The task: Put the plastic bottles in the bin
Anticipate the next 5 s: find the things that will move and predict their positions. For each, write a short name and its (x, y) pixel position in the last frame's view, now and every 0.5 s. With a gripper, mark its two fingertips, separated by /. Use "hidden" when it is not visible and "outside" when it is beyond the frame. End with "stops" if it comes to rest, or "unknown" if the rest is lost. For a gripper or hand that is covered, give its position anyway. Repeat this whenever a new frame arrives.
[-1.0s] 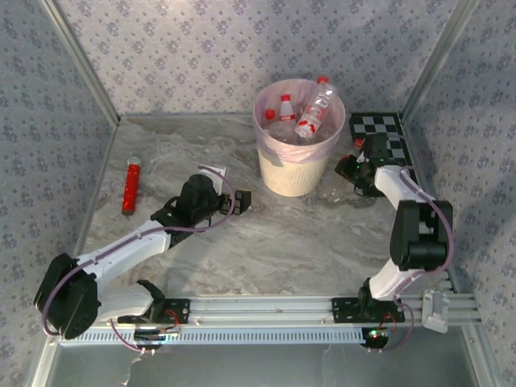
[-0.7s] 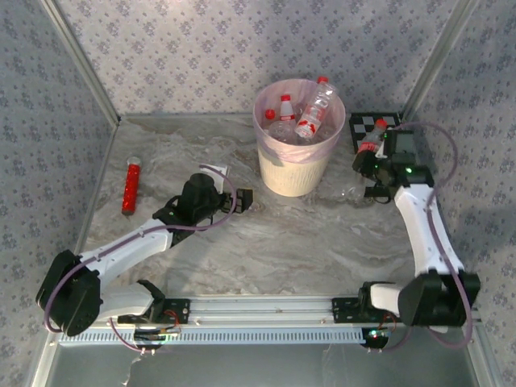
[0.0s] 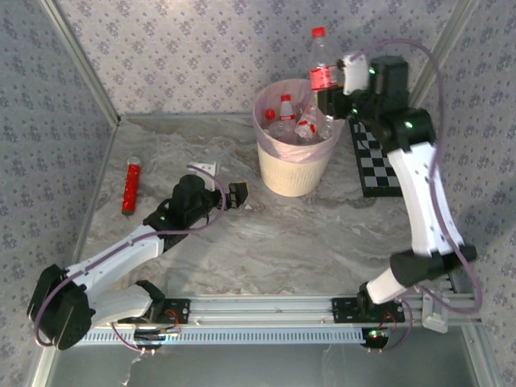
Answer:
clear bottle with red label: (322, 87) (298, 95) (290, 98) (283, 101) (282, 102) (277, 109) (271, 115) stops
cream bin with pink liner: (298, 137) (298, 137) (298, 137) (298, 137) (297, 138) (294, 143) (289, 149) stops
clear bottle with red-white label: (314, 110) (313, 113) (313, 117) (313, 120) (312, 123) (309, 127) stops
clear bottle with red cap: (280, 131) (280, 131) (280, 131) (280, 131) (279, 132) (275, 137) (269, 142) stops
robot's left gripper: (219, 178)/(244, 181) (212, 183)/(237, 185) (212, 184)/(238, 186) (216, 187)/(241, 190) (216, 187)/(241, 190) (214, 187)/(240, 190) (197, 174)/(226, 175) (136, 180)/(168, 172) (128, 203)/(157, 194) (137, 195)/(166, 190) (142, 186)/(170, 182)
robot's right gripper: (320, 95)/(333, 91) (296, 102)/(306, 99) (288, 107)/(310, 102) (291, 91)/(311, 87) (276, 97)/(291, 94) (272, 108)/(281, 106) (262, 106)/(287, 99) (348, 117)/(384, 119) (356, 201)/(386, 206) (351, 190)/(380, 195) (348, 188)/(377, 191)

